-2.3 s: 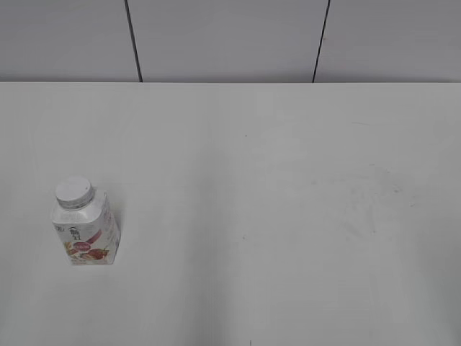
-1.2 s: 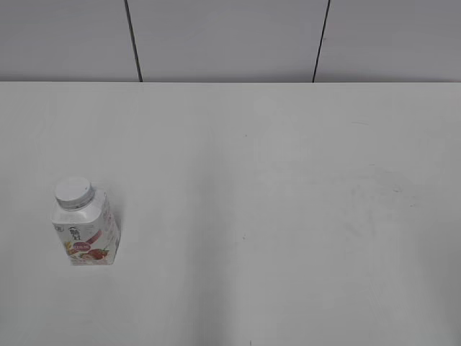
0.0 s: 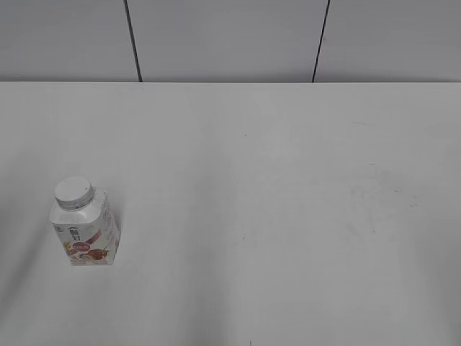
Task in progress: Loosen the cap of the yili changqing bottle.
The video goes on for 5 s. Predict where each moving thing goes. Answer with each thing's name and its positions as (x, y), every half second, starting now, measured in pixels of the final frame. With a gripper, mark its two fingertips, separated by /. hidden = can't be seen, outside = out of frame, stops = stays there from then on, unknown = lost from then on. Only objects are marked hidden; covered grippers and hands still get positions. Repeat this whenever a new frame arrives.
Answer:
robot's left gripper: outside outside outside outside/(21, 179) (26, 187)/(54, 210) (4, 181)/(35, 201) outside/(17, 179) outside outside outside (14, 193)/(22, 228)

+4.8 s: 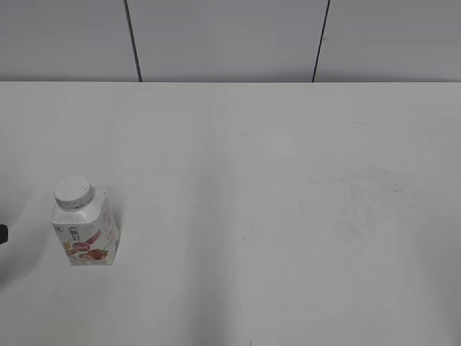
white yogurt bottle: (86, 223) (86, 223) (86, 223) (86, 223) (86, 223) (107, 216) (142, 205) (176, 194) (212, 188) (226, 190) (225, 192)
white bottle cap: (73, 192) (73, 192) (73, 192) (73, 192) (73, 192) (96, 186) (133, 176) (170, 166) (210, 161) (225, 162) (224, 164)
robot's left gripper: outside/(7, 228) (37, 197)/(41, 232) (61, 209)/(61, 244) (89, 212)/(85, 247) (105, 219)/(99, 254) (106, 227)/(102, 251) (135, 228)/(131, 254) (197, 195)/(196, 220) (237, 186)/(241, 210) (235, 197)/(241, 219) (234, 200)/(240, 221)

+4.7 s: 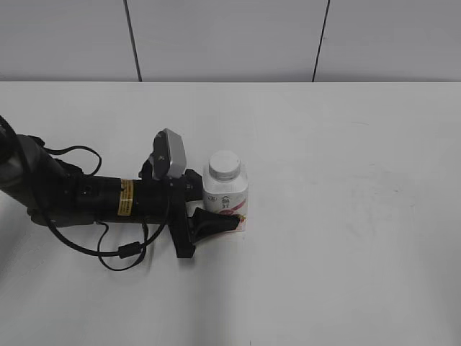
white yogurt bottle: (225, 192) (225, 192) (226, 195) (227, 201) stops
white bottle cap: (225, 164) (224, 163) (225, 166) (226, 172) stops
robot's left gripper: (234, 200)/(240, 221) (234, 200)/(240, 221) (236, 205)/(241, 226) (237, 210)/(241, 232) stops
robot's right gripper: outside outside outside outside outside outside (450, 146)/outside (333, 126)/(373, 140) (253, 141)/(291, 151) (210, 154)/(248, 162) (205, 170)/(243, 176)

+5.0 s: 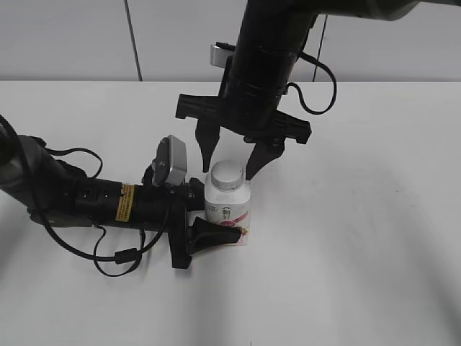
robot's right gripper: (205, 170)/(243, 176) (203, 174)/(240, 180) (208, 177)/(240, 181) (210, 178)/(242, 181) (210, 182)/(239, 178) (217, 190)/(233, 173) (224, 193)/(225, 171) (226, 193)/(223, 171) (222, 198)/(218, 170) (217, 184)/(222, 154) (211, 171)/(246, 158)

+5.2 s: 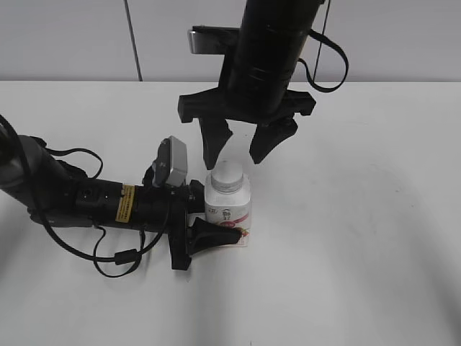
robot's right gripper: (209, 167)/(250, 162) (206, 165)/(249, 167) (206, 179)/(249, 181) (210, 178)/(242, 180) (212, 182)/(239, 176) (220, 188)/(231, 170) (226, 190)/(227, 169) (226, 190)/(227, 169) (223, 197)/(225, 166) (212, 176)/(221, 146) (203, 150)/(239, 136)

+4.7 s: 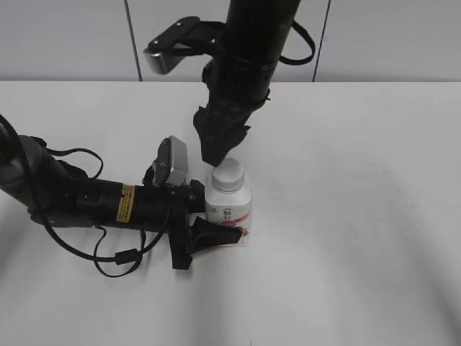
robot's right gripper: (212, 161)/(230, 133) (200, 147)/(242, 139) (198, 163)/(242, 160) (198, 165)/(243, 162) (202, 173)/(246, 170) (206, 175)/(250, 171) (206, 180)/(250, 176) (210, 181)/(240, 178) (215, 185)/(237, 173) (226, 190)/(228, 168) (228, 188)/(228, 167)

